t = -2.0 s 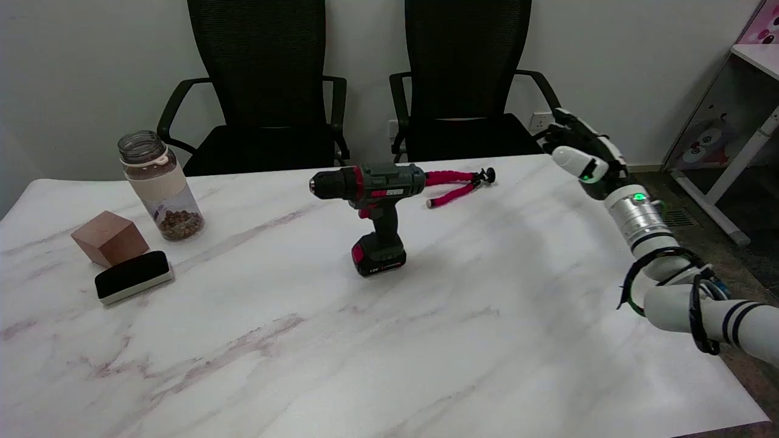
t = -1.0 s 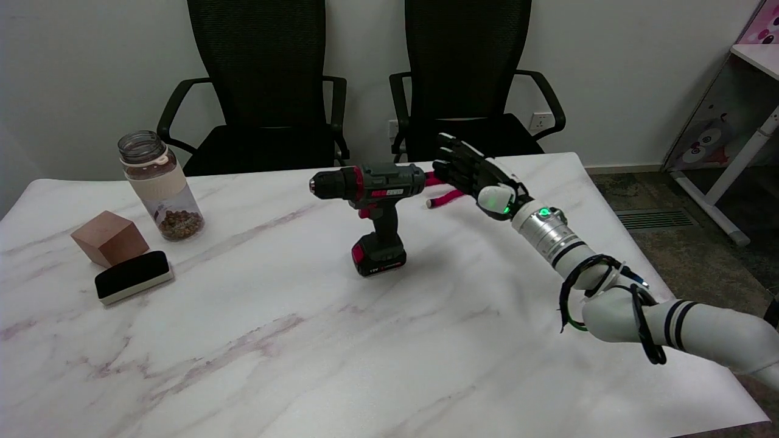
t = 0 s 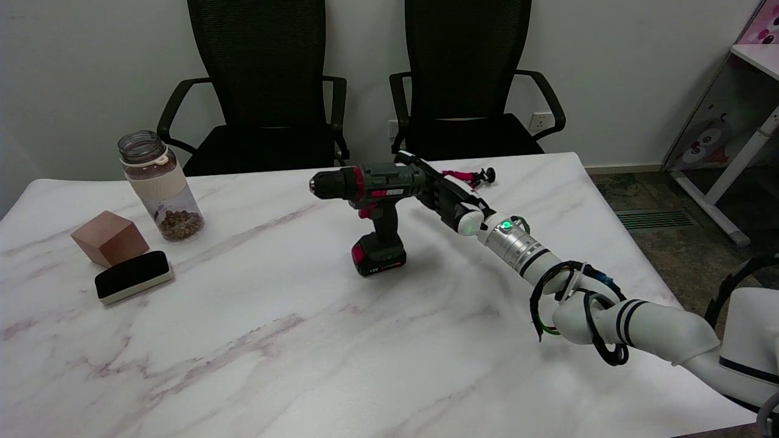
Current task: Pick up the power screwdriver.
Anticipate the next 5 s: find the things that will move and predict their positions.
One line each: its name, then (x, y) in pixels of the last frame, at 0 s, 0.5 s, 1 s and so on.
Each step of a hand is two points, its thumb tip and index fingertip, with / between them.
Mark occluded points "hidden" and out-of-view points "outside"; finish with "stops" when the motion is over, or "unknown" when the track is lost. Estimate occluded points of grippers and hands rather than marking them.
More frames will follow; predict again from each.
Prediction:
five-fingered robot hand: (461, 227)/(398, 152) (451, 230)/(384, 154) (442, 233)/(371, 157) (433, 237)/(359, 159) (423, 244)/(353, 162) (407, 251)/(346, 165) (397, 249)/(346, 206) (387, 242)/(359, 215) (377, 234)/(365, 221) (384, 231)/(356, 198) (401, 233)/(344, 162)

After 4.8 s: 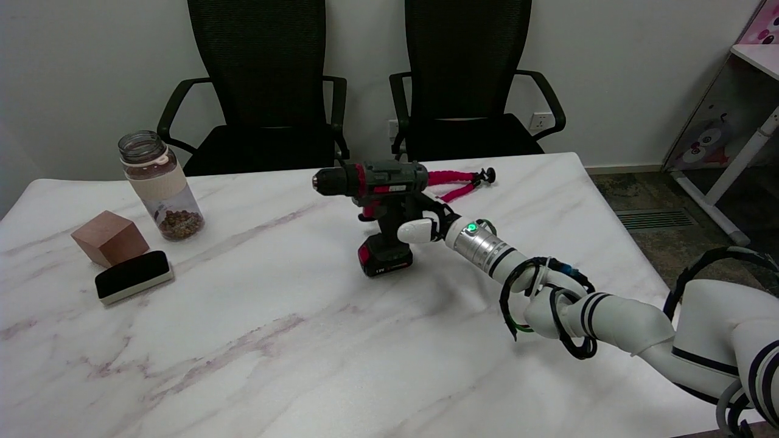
five-fingered robot hand: (398, 234)/(340, 163) (406, 231)/(351, 161) (414, 229)/(363, 159) (416, 233)/(362, 185) (417, 238)/(358, 219) (409, 240)/(353, 218) (394, 235)/(354, 219) (379, 228)/(360, 224) (368, 228)/(360, 229) (356, 227)/(360, 235) (343, 223)/(355, 235)

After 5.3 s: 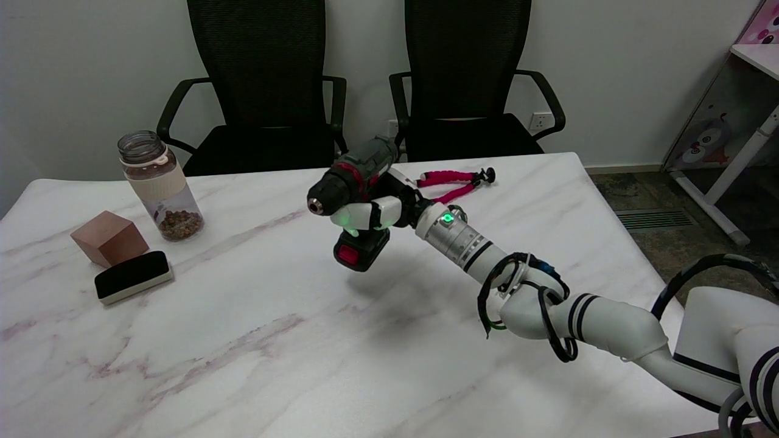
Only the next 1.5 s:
black and red power screwdriver: (358, 201) (351, 177) (355, 158) (362, 150)
five-fingered robot hand: (332, 218)/(348, 229) (326, 197)/(343, 210) (324, 175)/(344, 188) (321, 163)/(347, 174)

